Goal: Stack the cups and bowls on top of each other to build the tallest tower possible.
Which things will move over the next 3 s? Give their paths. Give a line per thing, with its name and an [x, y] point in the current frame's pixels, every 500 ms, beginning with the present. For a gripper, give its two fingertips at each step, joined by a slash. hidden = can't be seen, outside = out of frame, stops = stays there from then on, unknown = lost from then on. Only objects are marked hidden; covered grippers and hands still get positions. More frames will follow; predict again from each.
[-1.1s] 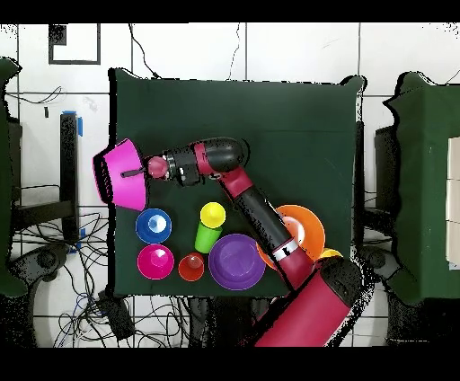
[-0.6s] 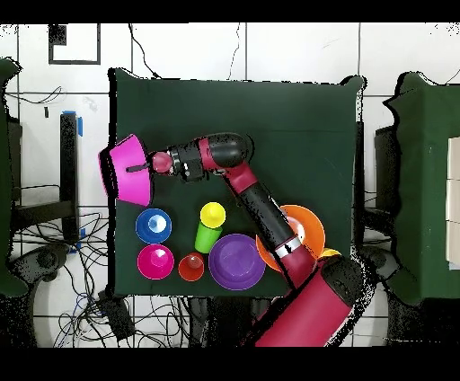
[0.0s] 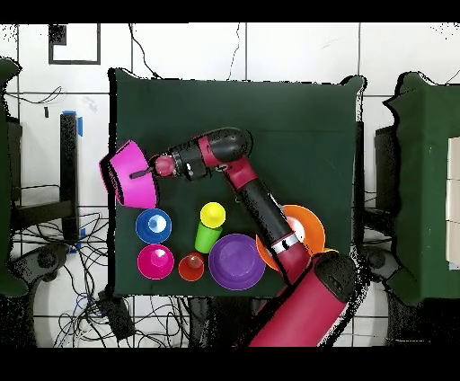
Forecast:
large pink bowl: [131, 174] [135, 173] [138, 170] [141, 168] [144, 168] [148, 166] [151, 164]
gripper: [130, 175]/[130, 175] [135, 175]/[135, 175] [138, 173]/[138, 173] [141, 169]/[142, 168] [144, 167]/[146, 166] [146, 162]/[148, 162] [154, 161]/[155, 159]

